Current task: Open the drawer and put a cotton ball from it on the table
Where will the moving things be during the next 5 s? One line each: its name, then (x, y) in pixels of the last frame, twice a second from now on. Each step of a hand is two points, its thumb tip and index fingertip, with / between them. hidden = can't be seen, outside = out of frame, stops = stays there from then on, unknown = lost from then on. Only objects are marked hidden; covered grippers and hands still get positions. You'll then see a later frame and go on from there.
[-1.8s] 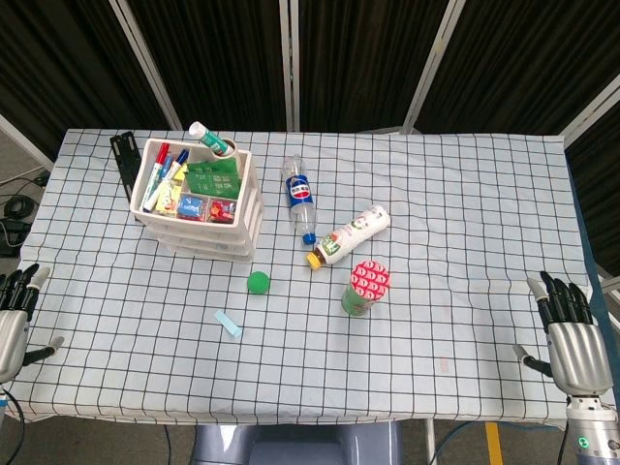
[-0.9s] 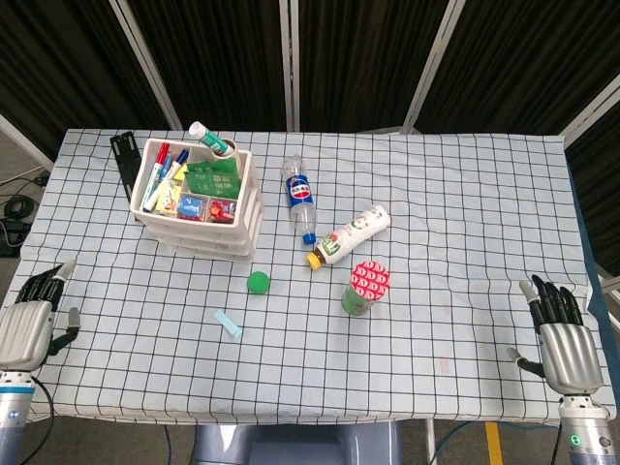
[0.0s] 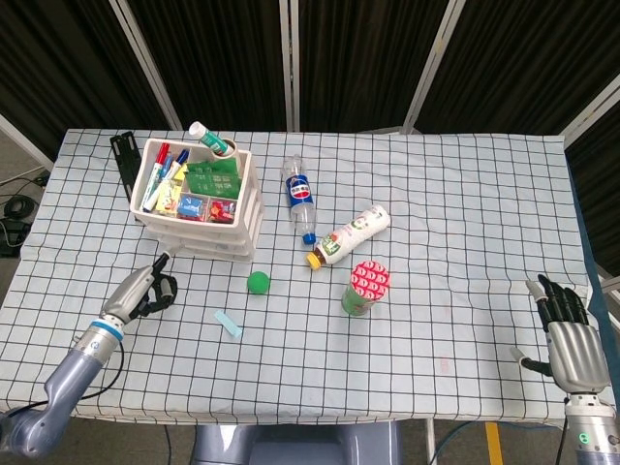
clear plastic drawer: (200, 212) (200, 212) (200, 212) (201, 212) (202, 213) (202, 217) (202, 219) (202, 219) (202, 219) (203, 219) (204, 225)
left robot hand: (164, 282)/(180, 246) (184, 274)/(201, 238) (189, 272)/(204, 237) (193, 271)/(207, 236) (196, 272)/(211, 237) (198, 278)/(214, 245) (194, 284)/(211, 250) (192, 282)/(208, 248) (192, 278)/(207, 245) (199, 277)/(214, 242) (205, 280)/(220, 246)

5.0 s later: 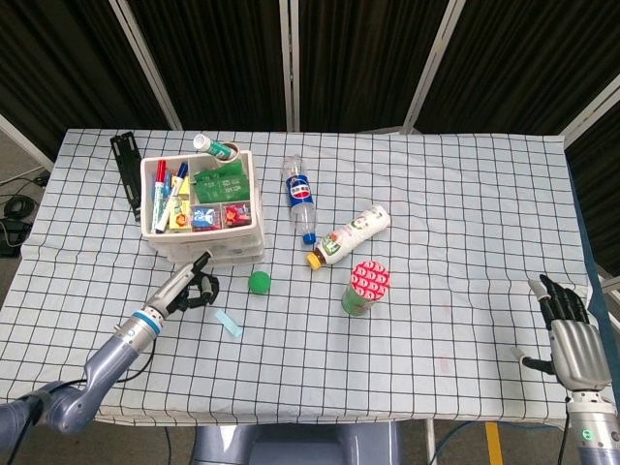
clear plastic drawer: (204, 225) (203, 229) (203, 229) (203, 229) (203, 229) (204, 229) (204, 232) (205, 240) (207, 251) stops
small smooth white ball: hidden hidden hidden hidden hidden hidden hidden (193, 258) (196, 266) (197, 271) (192, 277)
left robot hand: (205, 280)/(220, 246) (202, 289)/(222, 258) (185, 295)/(208, 266) (167, 296)/(192, 267) (153, 282)/(172, 246) (162, 273)/(181, 247) (165, 276)/(185, 255) (170, 287)/(192, 268) (174, 299)/(198, 281) (176, 304)/(200, 283) (172, 300)/(195, 274)

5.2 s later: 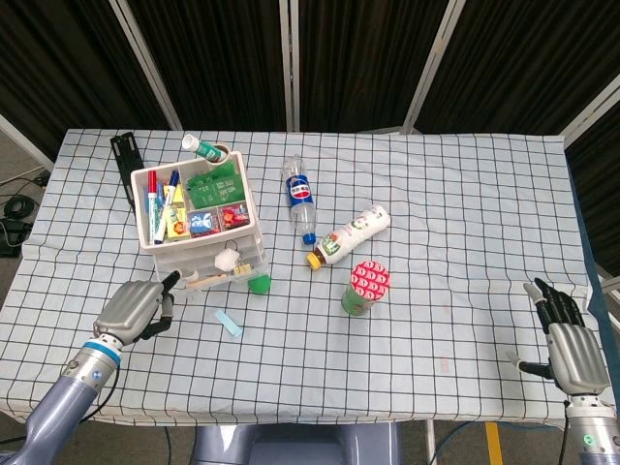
clear plastic drawer: (208, 256) (208, 256) (211, 269) stops
fluffy white cotton ball: (227, 260) (227, 260) (232, 270) stops
small smooth white ball: (192, 276) (199, 274) (208, 283) (214, 285) (213, 286) (209, 288) (197, 293) (187, 297) (183, 305) stops
left robot hand: (168, 295)/(191, 273) (170, 302)/(194, 284) (175, 314)/(201, 297) (171, 308)/(199, 290) (165, 295)/(190, 266) (183, 304)/(201, 250) (202, 282)/(220, 247) (192, 293)/(213, 262) (187, 304)/(208, 275) (184, 305)/(206, 276) (184, 307)/(212, 273)

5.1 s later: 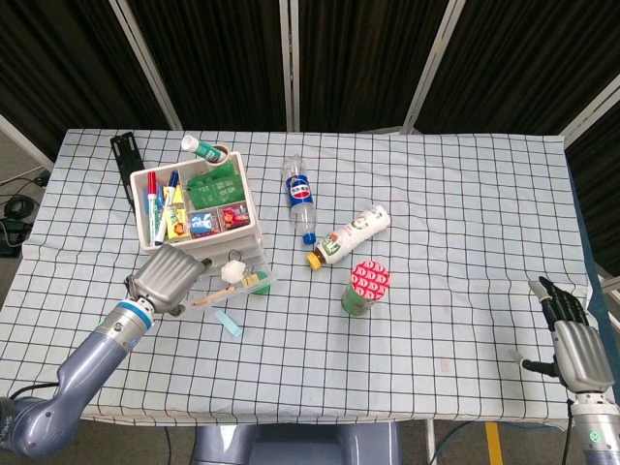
left robot hand: (184, 308)/(213, 272) (181, 305)/(210, 267) (190, 303)/(219, 266) (187, 306)/(217, 270) (187, 307)/(218, 272) (186, 301)/(215, 267) (189, 299)/(216, 265) (194, 294)/(219, 256) (192, 292)/(219, 254) (198, 293)/(227, 256) (211, 290)/(240, 256)

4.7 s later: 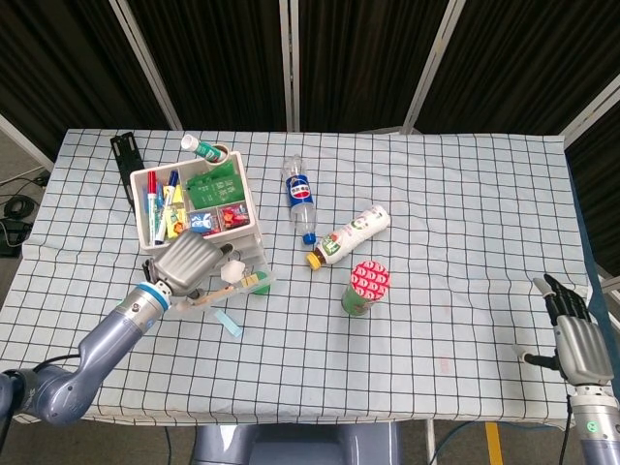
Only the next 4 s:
fluffy white cotton ball: (233, 271) (233, 271) (232, 273) (227, 275) (223, 276) (198, 268) (133, 278) (135, 286) (162, 294)
left robot hand: (203, 293)/(234, 256) (216, 289)/(244, 257) (224, 288)/(244, 263) (221, 287)/(238, 266) (217, 286)/(232, 268) (188, 276)/(200, 260) (122, 288)/(131, 268) (127, 295)/(133, 277) (138, 303)/(142, 270)

